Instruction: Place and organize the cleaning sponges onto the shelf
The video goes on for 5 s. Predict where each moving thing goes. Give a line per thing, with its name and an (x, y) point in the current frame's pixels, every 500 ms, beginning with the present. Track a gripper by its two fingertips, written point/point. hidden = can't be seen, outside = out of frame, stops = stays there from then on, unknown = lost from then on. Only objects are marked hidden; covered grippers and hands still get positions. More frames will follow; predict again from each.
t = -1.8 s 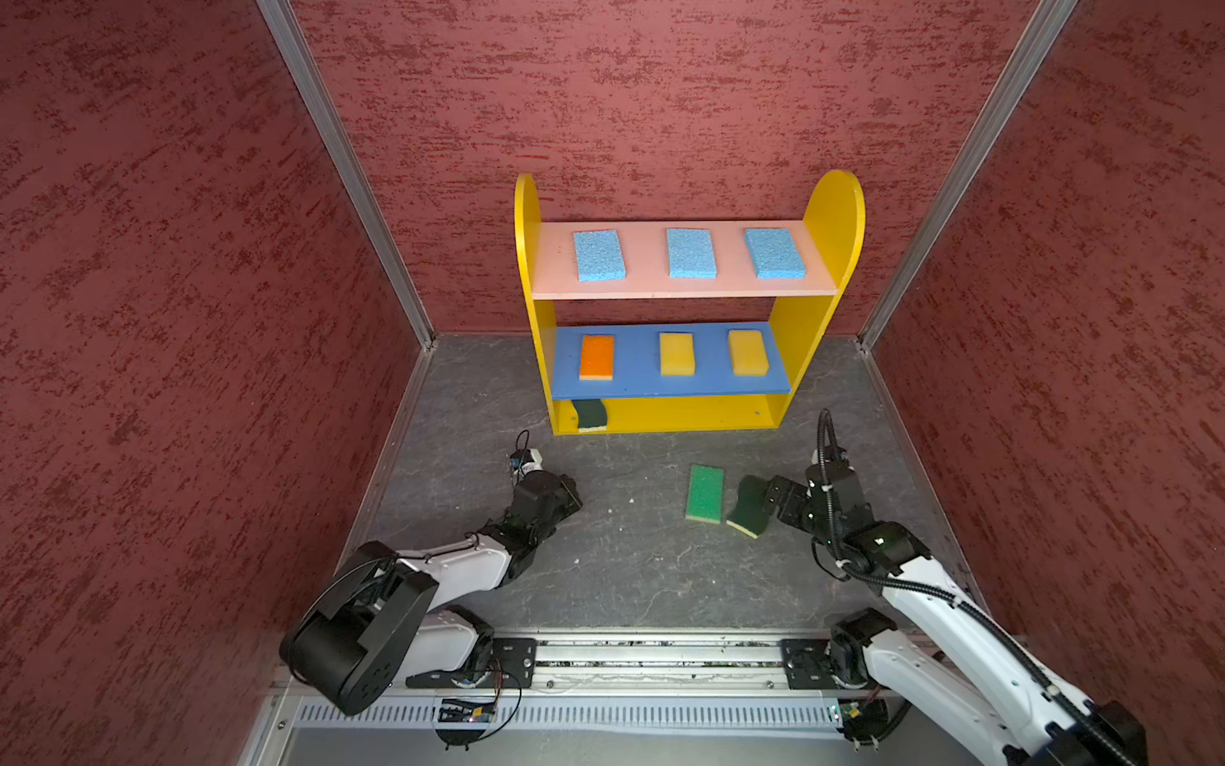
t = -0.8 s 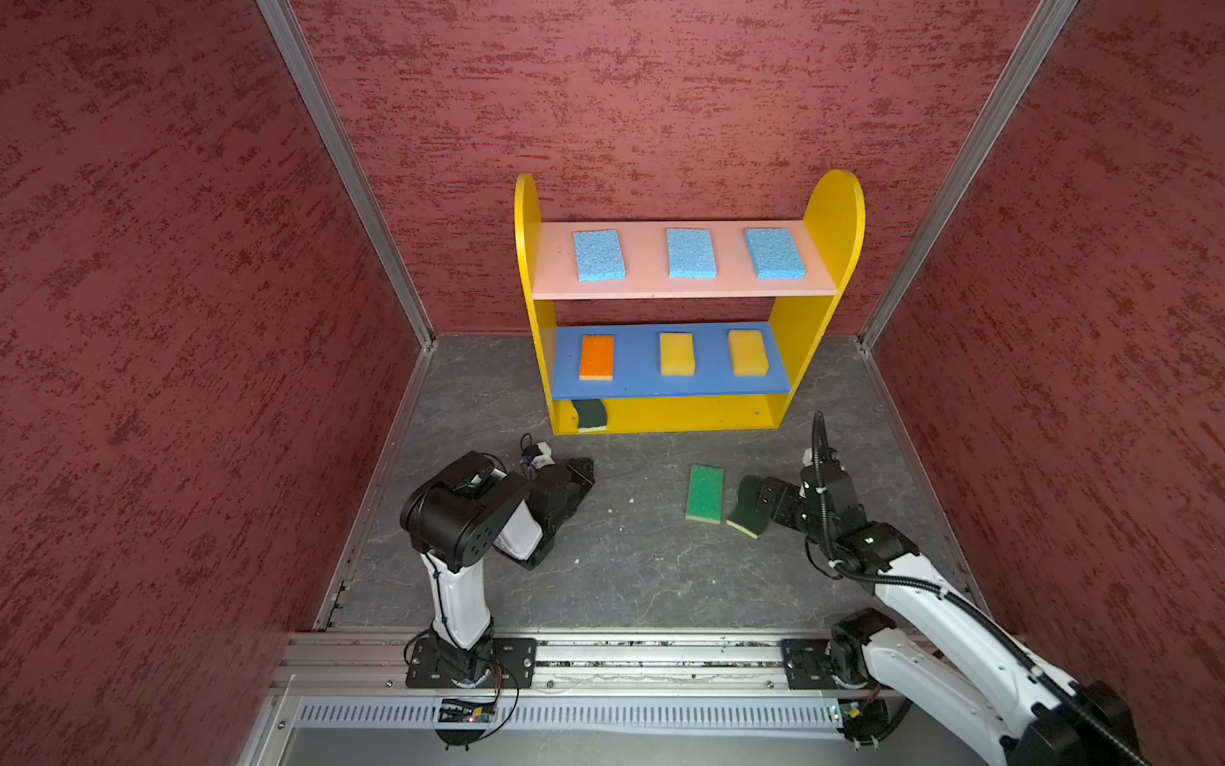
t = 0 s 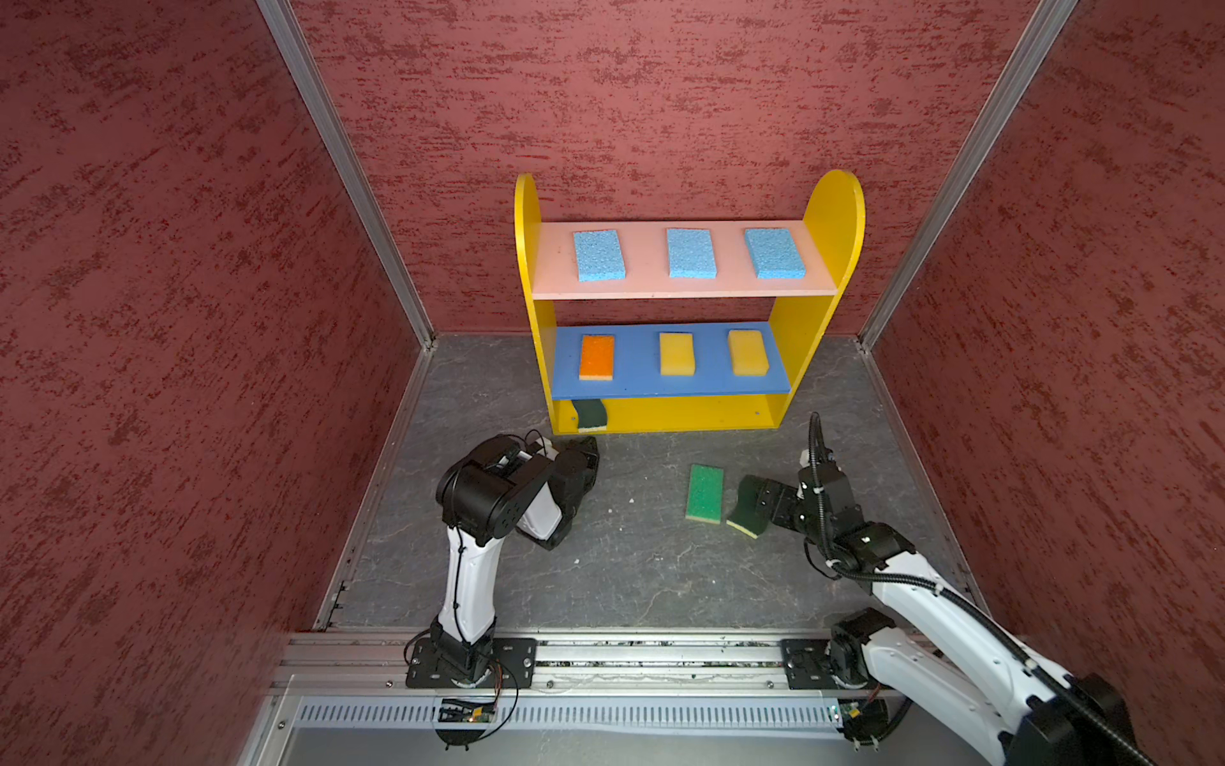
left gripper: (590, 439)/(597, 444) (590, 431)/(597, 435) (584, 425)/(592, 428) (583, 421)/(591, 423) (585, 422)/(592, 425) (580, 429)/(589, 434) (567, 446)/(577, 457) (560, 471)/(570, 487) (557, 490)/(567, 509) (539, 500)/(550, 523) (531, 503)/(542, 525)
right gripper: (754, 506)/(764, 484) (754, 506)/(764, 484) (754, 506)/(764, 484) (754, 506)/(764, 484) (754, 506)/(764, 484) (754, 506)/(764, 484) (754, 507)/(764, 484) (743, 512)/(754, 484) (715, 525)/(733, 494) (687, 523)/(709, 496) (670, 518)/(696, 493)

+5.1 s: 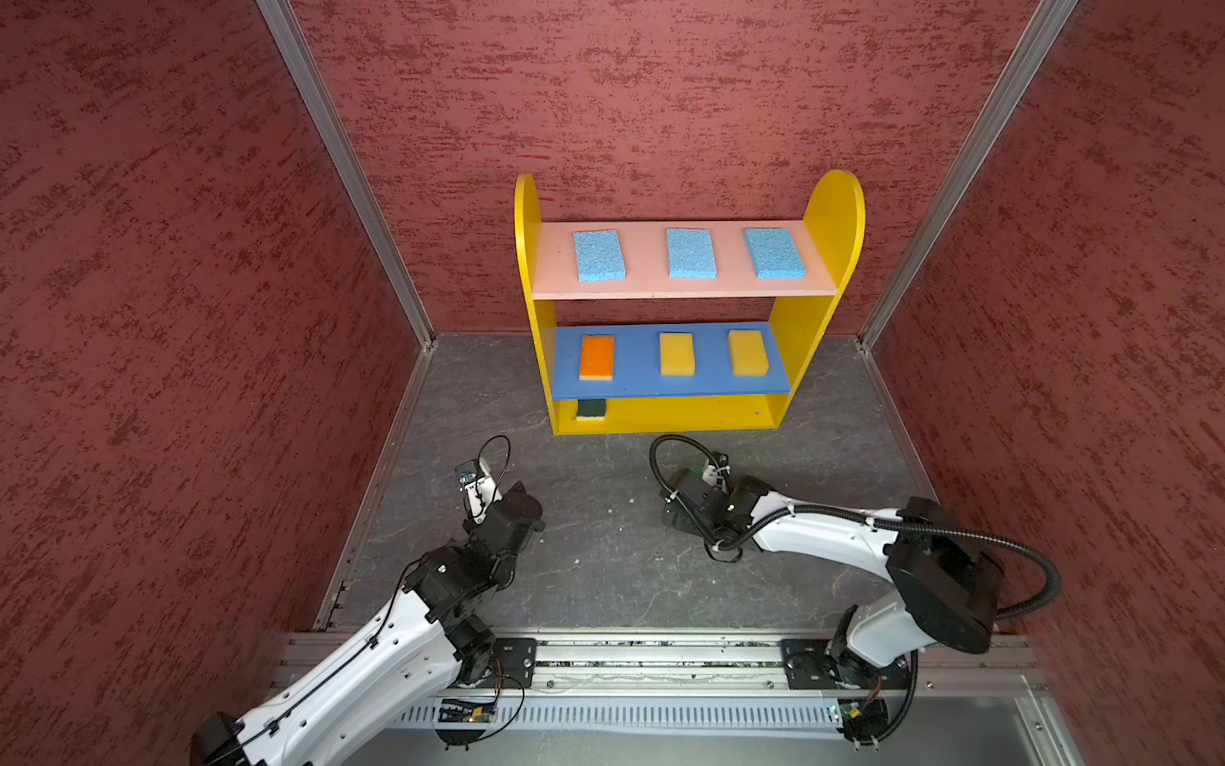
left gripper: (530, 504)/(542, 525) (529, 504)/(540, 523) (529, 504)/(540, 523) (530, 504)/(542, 523) (526, 508)/(537, 527) (520, 514)/(531, 533) (513, 521)/(524, 540) stops
right gripper: (668, 517)/(695, 492) (670, 519)/(698, 494) (675, 520)/(704, 495) (688, 523)/(719, 500) (696, 515)/(727, 496) (696, 508)/(730, 494) (683, 504)/(719, 492) stops

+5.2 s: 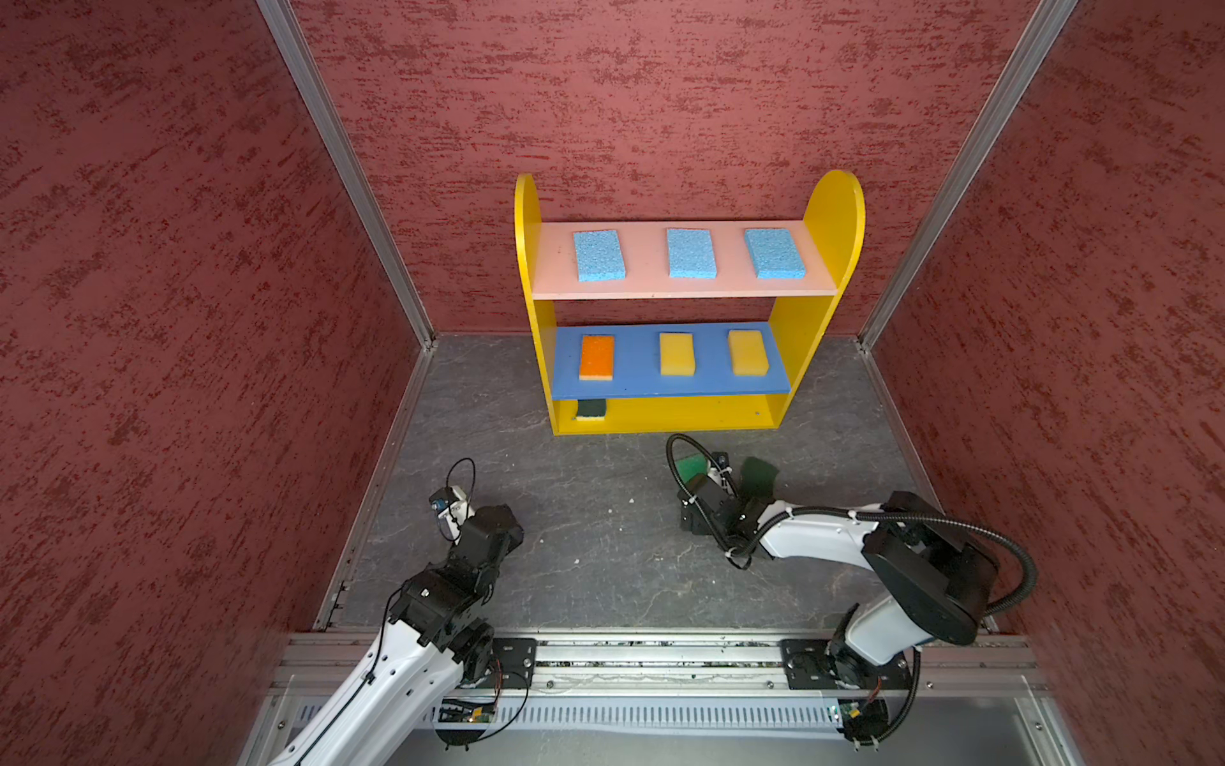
bright green sponge: (695, 483) (694, 481) (693, 481) (693, 480) (690, 478) (686, 473) (673, 453) (667, 435) (669, 422) (670, 410) (668, 404)
right gripper: (681, 504)/(716, 492) (678, 498)/(714, 489) (676, 494)/(712, 486) (678, 494)/(712, 486) (675, 493)/(709, 485) (672, 488)/(705, 481) (659, 470)/(691, 463) (652, 451)/(684, 446) (653, 437)/(686, 433) (654, 424)/(687, 422) (653, 417)/(685, 415)

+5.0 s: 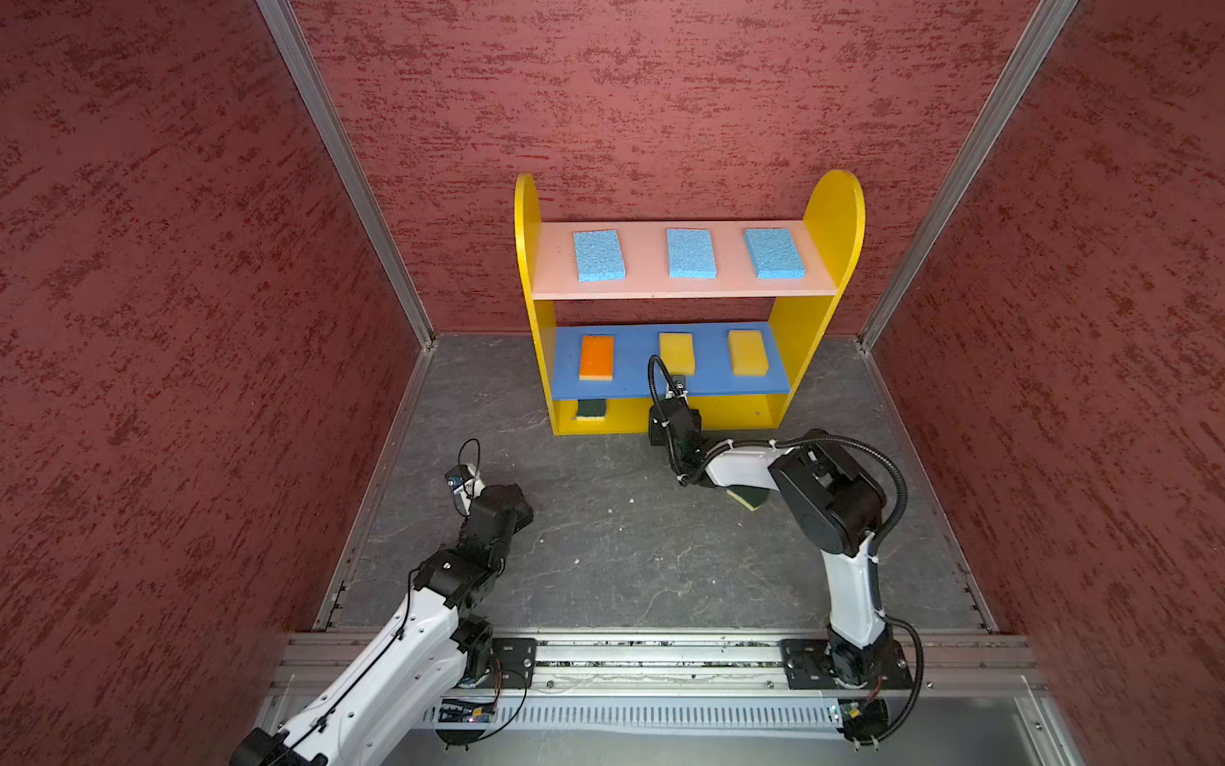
right gripper: (653, 417)/(685, 416) (650, 416)/(686, 414) (648, 416)/(691, 414) (648, 416)/(695, 414) (650, 420)/(699, 417) (653, 434)/(705, 429) (682, 462)/(725, 456) (677, 473)/(699, 467) (671, 467)/(682, 461) (667, 450)/(676, 444) (667, 439)/(675, 433)

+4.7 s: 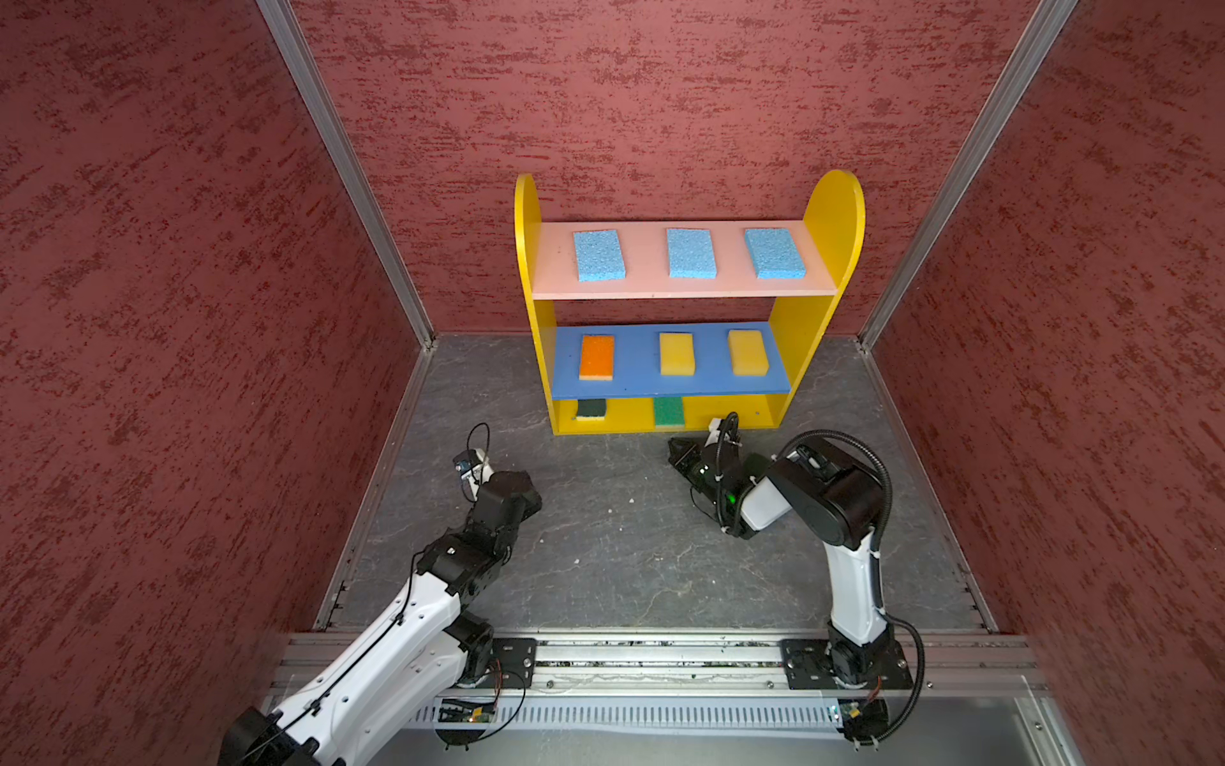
right gripper: (668, 444)/(676, 439) (666, 435)/(674, 429) (663, 427)/(671, 421) (664, 424)/(671, 418) (666, 422)/(673, 417) (665, 423)/(672, 417) (664, 424)/(672, 420) (657, 441)/(668, 433) (664, 462)/(675, 444) (700, 497)/(726, 471) (706, 497)/(735, 472)

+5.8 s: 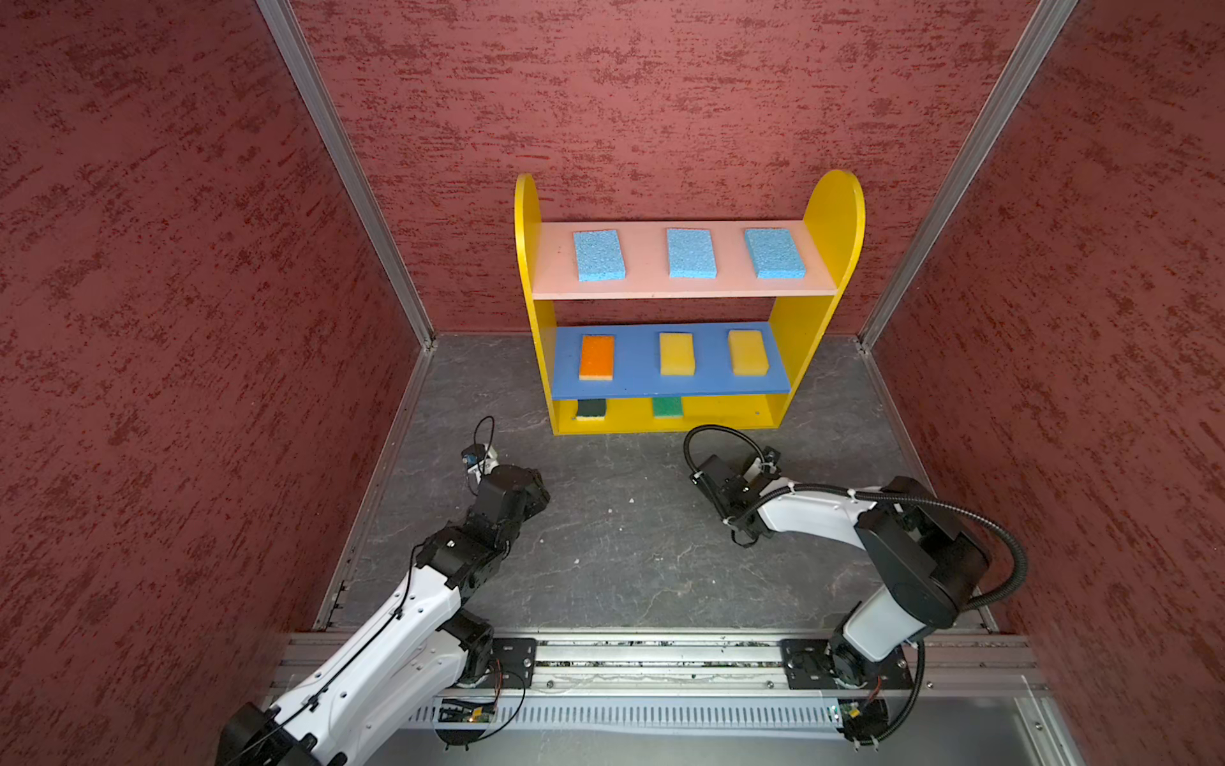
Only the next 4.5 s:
dark green and yellow sponge: hidden hidden hidden hidden hidden (741, 454) (738, 433) (733, 418) stops
right gripper: (712, 492)/(745, 471) (716, 488)/(748, 469) (718, 483)/(748, 465) (724, 484)/(754, 470) (725, 481)/(757, 473) (726, 470)/(758, 467) (725, 450)/(755, 447) (721, 435)/(750, 432) stops

